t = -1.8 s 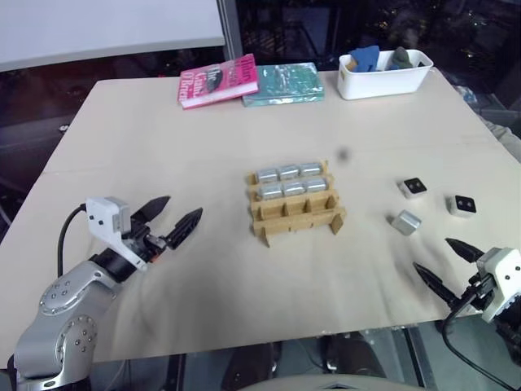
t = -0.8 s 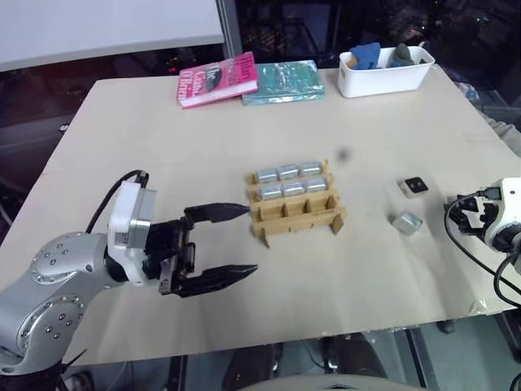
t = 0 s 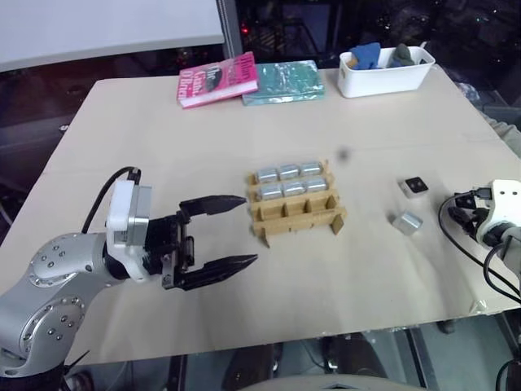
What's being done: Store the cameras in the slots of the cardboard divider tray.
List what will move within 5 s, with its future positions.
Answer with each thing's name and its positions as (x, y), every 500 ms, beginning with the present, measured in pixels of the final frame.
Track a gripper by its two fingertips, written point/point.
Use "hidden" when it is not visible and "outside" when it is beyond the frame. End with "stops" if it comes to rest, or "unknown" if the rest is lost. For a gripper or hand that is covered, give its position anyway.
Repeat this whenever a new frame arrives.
small silver cube camera: (462, 206) (409, 193) (355, 180) (309, 170) (305, 170) (268, 178) (269, 193) (271, 208) stops
left gripper: (247, 200)/(259, 256) (269, 188)/(280, 223) (292, 176)/(301, 191) (310, 167)/(317, 165) (308, 169)/(314, 169) (272, 169)/(275, 182) (274, 185)/(278, 199) (276, 200)/(281, 215) (276, 200)/(280, 217) (283, 161)/(293, 195) (274, 188)/(282, 234)
right gripper: (448, 209)/(465, 197) (395, 200)/(412, 182) (343, 191)/(358, 167) (298, 185)/(312, 156) (290, 197)/(313, 144) (335, 228)/(358, 182) (337, 230)/(362, 186) (339, 232)/(366, 189) (339, 232)/(366, 188) (367, 224)/(398, 194) (389, 228)/(417, 204)

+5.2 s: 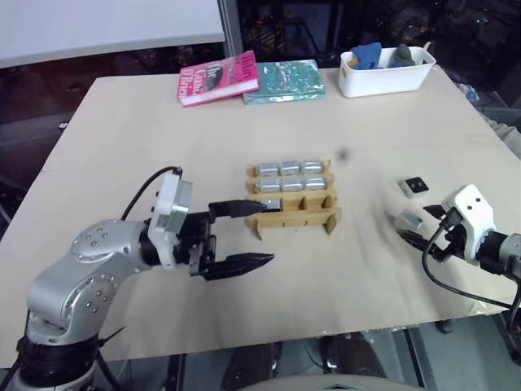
small silver cube camera: (406, 222) (407, 222) (408, 222) (368, 211) (308, 199) (292, 194) (288, 201) stops
left gripper: (268, 206)/(274, 256) (259, 209)/(268, 259) (250, 211)/(261, 262) (256, 202)/(269, 248) (268, 192)/(282, 235) (204, 223)/(223, 264) (196, 231)/(221, 272) (204, 220)/(228, 262) (233, 199)/(254, 243) (239, 199)/(259, 242) (241, 204)/(258, 251)
right gripper: (396, 231)/(422, 208) (400, 229)/(420, 212) (403, 228)/(417, 217) (365, 217)/(377, 204) (309, 208)/(319, 188) (290, 204)/(296, 187) (290, 209)/(293, 194) (314, 191)/(321, 158) (389, 173)/(412, 160) (391, 190)/(411, 173) (396, 189)/(409, 178)

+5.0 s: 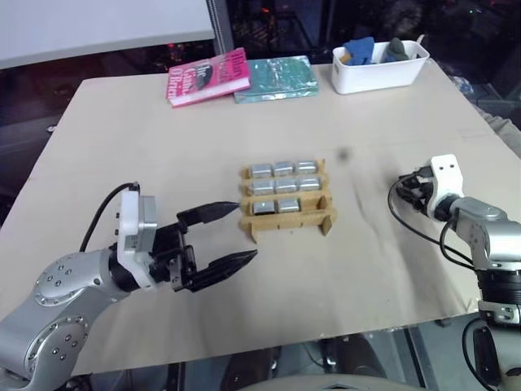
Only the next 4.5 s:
small silver cube camera: (409, 187) (359, 180) (298, 171) (299, 165) (311, 176) (313, 191) (314, 201) (313, 202) (317, 202) (317, 202)
left gripper: (241, 204)/(258, 251) (263, 187)/(276, 214) (295, 167)/(300, 170) (297, 164)/(303, 166) (309, 168)/(315, 179) (314, 180)/(319, 195) (319, 189)/(323, 206) (263, 147)/(282, 169) (179, 181)/(210, 195) (151, 193)/(185, 203)
right gripper: (396, 189)/(409, 178) (349, 187)/(360, 167) (289, 187)/(299, 155) (288, 196)/(308, 151) (345, 221)/(372, 181) (368, 231)/(398, 193) (374, 227)/(407, 190) (373, 216)/(402, 183) (392, 221)/(418, 193) (405, 237)/(431, 210)

